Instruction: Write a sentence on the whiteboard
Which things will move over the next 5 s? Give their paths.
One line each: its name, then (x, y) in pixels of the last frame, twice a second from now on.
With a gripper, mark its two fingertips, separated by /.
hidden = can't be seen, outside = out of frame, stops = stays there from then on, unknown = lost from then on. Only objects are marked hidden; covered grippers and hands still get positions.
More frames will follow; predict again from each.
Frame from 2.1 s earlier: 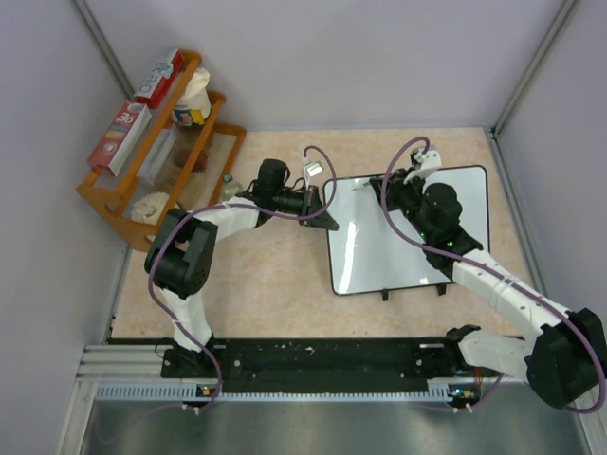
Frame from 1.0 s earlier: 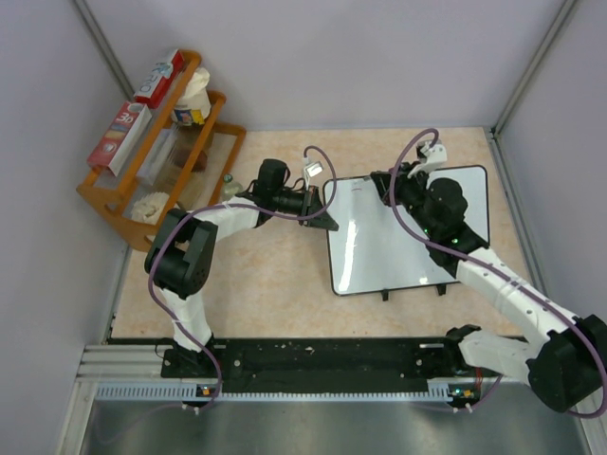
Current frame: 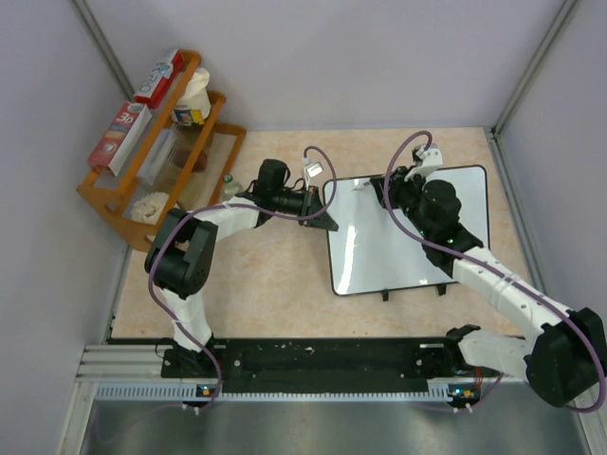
marker pen: (373, 180) (375, 187) (377, 195) (378, 195) (378, 193) (378, 191) (381, 196) (384, 191) (387, 187) stops
robot's right gripper: (373, 178)/(375, 178) (375, 186)/(377, 186) (378, 196)/(380, 196) (379, 188)/(381, 187) (384, 186)/(386, 186) (379, 189)/(382, 189) (383, 194)/(385, 194) (387, 187)/(389, 187) (385, 186)/(387, 186) (393, 183)/(395, 183) (393, 185)/(395, 185)

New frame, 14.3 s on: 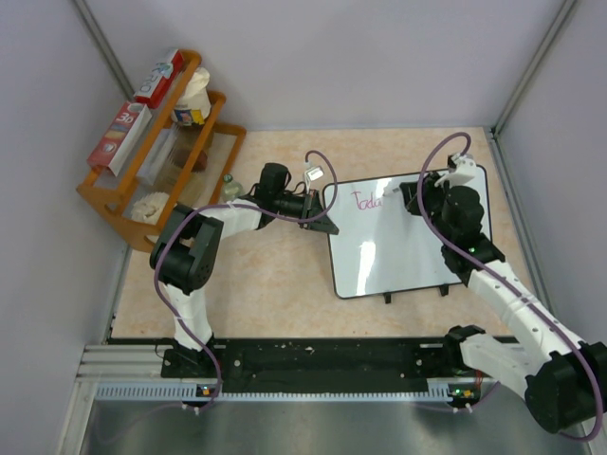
marker pen: (402, 187) (404, 190) (405, 193) (406, 192) (405, 189) (404, 196) (400, 203) (397, 207) (403, 206) (408, 205) (411, 205)
robot's right gripper: (404, 184)/(406, 184) (404, 189)/(406, 189) (407, 196)/(409, 196) (409, 183)/(411, 184) (408, 186)/(410, 187) (406, 193)/(408, 193) (403, 200)/(405, 201) (400, 205)/(402, 205) (404, 201)/(406, 202) (412, 203)/(414, 204) (414, 202)/(416, 202)

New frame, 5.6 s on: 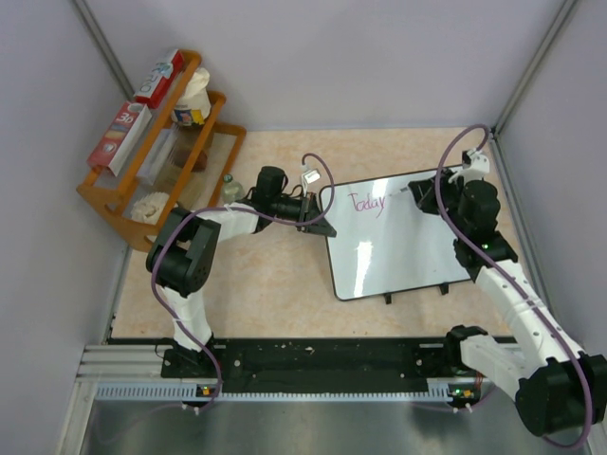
marker pen: (410, 186) (410, 183) (408, 188) (412, 188) (415, 184) (414, 184) (412, 188) (414, 191) (411, 196) (416, 193) (418, 195)
robot's right gripper: (412, 183)/(415, 183) (412, 181)/(414, 181) (411, 186)/(413, 187) (415, 186)/(417, 187) (419, 181)/(421, 182) (417, 182)/(419, 182) (415, 186)/(417, 186) (417, 189)/(419, 189) (414, 194)/(416, 194) (418, 189)/(420, 190) (421, 192)/(423, 192)

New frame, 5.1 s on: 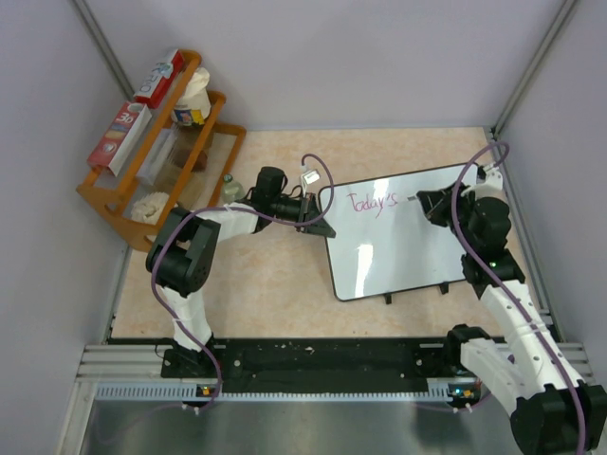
marker pen: (418, 195) (420, 194) (420, 193) (421, 189) (425, 183) (429, 178) (431, 175) (428, 182) (426, 190) (425, 186) (423, 183)
robot's right gripper: (421, 192)/(423, 193) (422, 192)/(424, 193) (423, 190)/(425, 190) (424, 187)/(426, 187) (431, 176)/(434, 177) (435, 173)/(437, 174) (434, 173)/(436, 173) (431, 179)/(433, 180) (429, 191)/(431, 192) (425, 192)/(427, 193) (426, 180)/(428, 180)

